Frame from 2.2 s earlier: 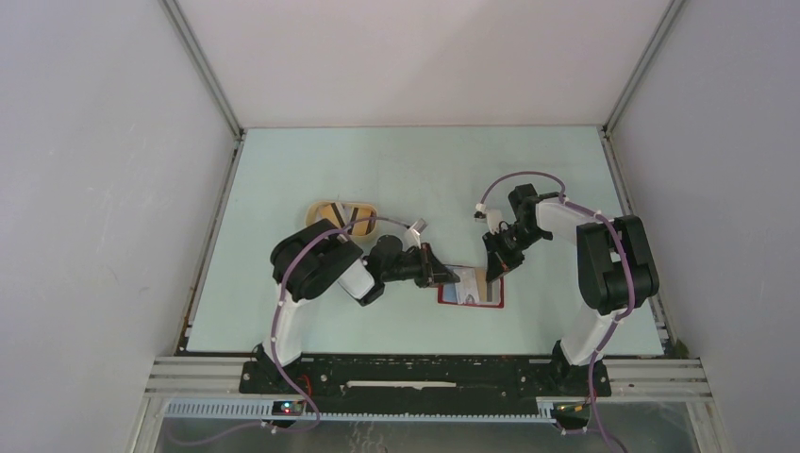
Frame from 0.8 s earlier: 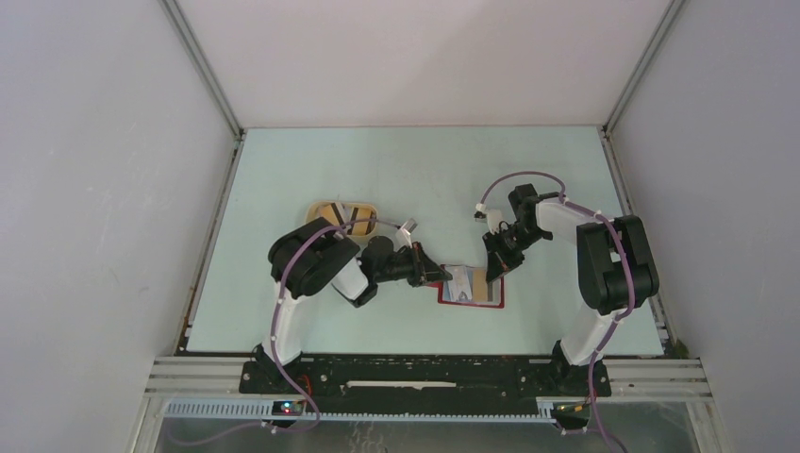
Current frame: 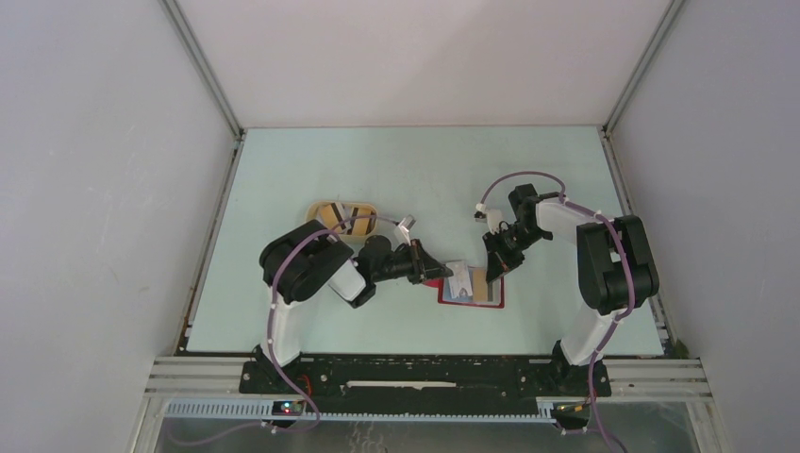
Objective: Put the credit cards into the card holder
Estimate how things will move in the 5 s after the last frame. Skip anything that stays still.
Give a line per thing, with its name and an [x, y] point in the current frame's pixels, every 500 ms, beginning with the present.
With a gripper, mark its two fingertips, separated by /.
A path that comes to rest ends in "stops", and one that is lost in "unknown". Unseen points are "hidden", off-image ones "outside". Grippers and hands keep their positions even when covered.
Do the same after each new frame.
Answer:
white credit card: [459, 280] [460, 280] [460, 284] [464, 285] [470, 283] [472, 286] [475, 287] [479, 288] [483, 289] stops
robot's left gripper: [452, 272]/[452, 272] [454, 271]/[454, 271] [452, 277]/[452, 277] [456, 278]/[456, 278] [463, 275]/[463, 275] [463, 278]/[463, 278] [467, 278]/[467, 278] [473, 276]/[473, 276] stops
robot's right gripper: [487, 281]/[487, 281] [487, 281]/[487, 281] [487, 281]/[487, 281] [487, 281]/[487, 281] [488, 281]/[488, 281] [488, 281]/[488, 281] [488, 280]/[488, 280] [482, 271]/[482, 271] [470, 286]/[470, 286] [482, 272]/[482, 272] [492, 270]/[492, 270]

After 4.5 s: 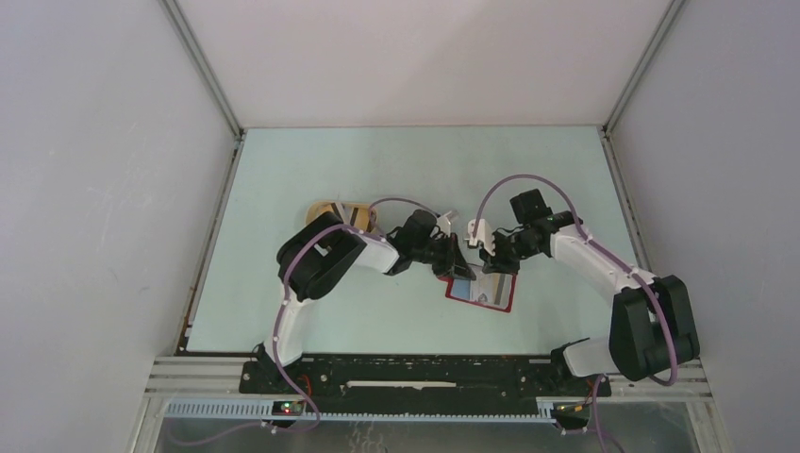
robot's right gripper: [482, 271]/[482, 271] [493, 270]/[493, 270] [515, 277]/[515, 277] [509, 290]/[509, 290] [508, 290]/[508, 290] stops

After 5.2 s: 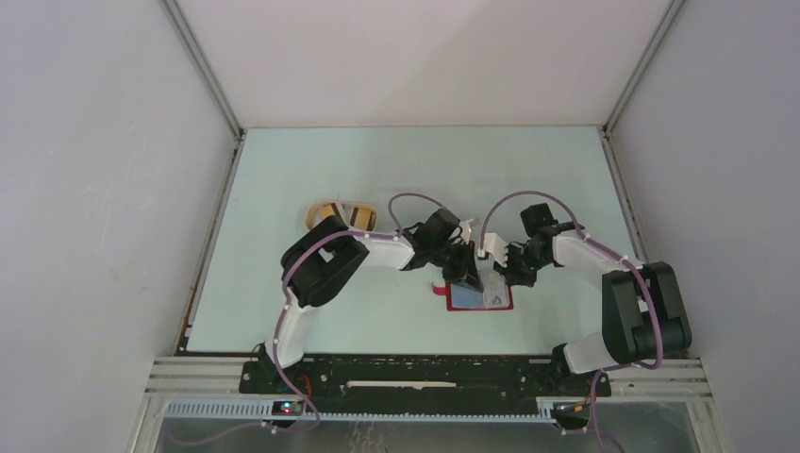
robot's left gripper: [483, 290]/[483, 290] [461, 265]/[467, 266] [379, 205]/[411, 215] [323, 219]/[352, 211] [319, 221]/[343, 211] [322, 220]/[344, 211] [324, 216]/[345, 208] [329, 216]/[343, 211] [334, 215]/[345, 211] [334, 211]/[346, 205] [335, 219]/[348, 213]
robot's right gripper: [507, 283]/[507, 283] [522, 252]/[522, 252] [494, 208]/[500, 187] [468, 229]/[474, 214] [466, 230]/[472, 217] [465, 231]/[471, 218] [465, 231]/[471, 218] [465, 231]/[471, 218] [465, 231]/[471, 218] [462, 232]/[467, 220] [428, 232]/[431, 224]

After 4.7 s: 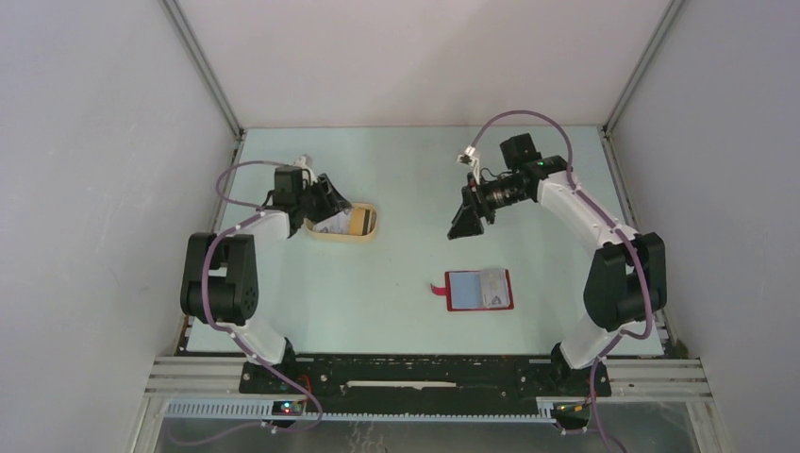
white credit card: [332, 222] [332, 222] [332, 222] [332, 222] [332, 222] [337, 222] [343, 222] [350, 224] stops
tan oval tray: [341, 222] [341, 222] [341, 222] [341, 222] [341, 222] [346, 222] [350, 222] [358, 223] stops
robot's left gripper: [337, 211]/[349, 205] [338, 222]/[350, 216] [349, 220]/[359, 214] [347, 222]/[358, 216] [350, 223]/[360, 219] [357, 220]/[364, 215] [363, 214]/[367, 211] [368, 223]/[374, 218] [377, 215]/[380, 212] [384, 225]/[388, 221] [354, 226]/[369, 222]
robot's right gripper: [448, 236]/[452, 224] [424, 231]/[427, 223] [423, 230]/[427, 222] [425, 228]/[428, 221] stops

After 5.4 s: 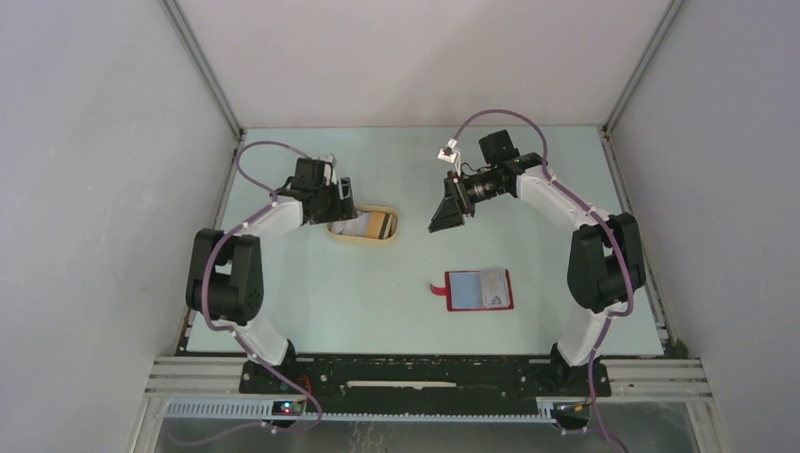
robot's left gripper: [332, 219]/[355, 216] [336, 223]/[360, 222] [344, 224]/[365, 221] [355, 221]/[369, 217] stops
robot's right gripper: [430, 228]/[433, 221] [430, 228]/[433, 221] [431, 228]/[433, 221] [432, 227]/[435, 219] [428, 228]/[431, 220] [390, 207]/[400, 207] [363, 184]/[378, 190] [364, 196]/[380, 202] [363, 201]/[378, 206] [366, 205]/[377, 208] [368, 207]/[376, 209]

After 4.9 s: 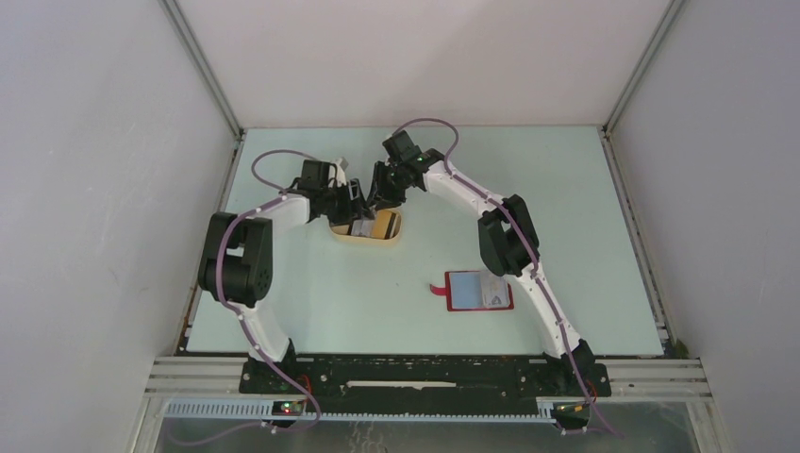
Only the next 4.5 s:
white credit card: [364, 224] [364, 223] [362, 223] [362, 223] [361, 218] [353, 203] [401, 229] [441, 249] [453, 252] [459, 257]
robot's left gripper: [357, 221]/[373, 217] [358, 217]/[372, 213] [354, 216]/[368, 213] [363, 218]/[371, 216] [369, 222]/[369, 222] [355, 211]/[355, 211] [396, 228]/[396, 228] [438, 250]/[438, 250] [450, 252]/[450, 252] [441, 248]/[445, 251]
robot's right gripper: [367, 207]/[376, 209] [368, 208]/[376, 210] [368, 208]/[375, 210] [368, 208]/[375, 210] [366, 208]/[378, 211] [366, 184]/[380, 183] [447, 232]/[453, 213] [472, 255]/[469, 244] [459, 248]/[458, 241] [461, 248]/[461, 248]

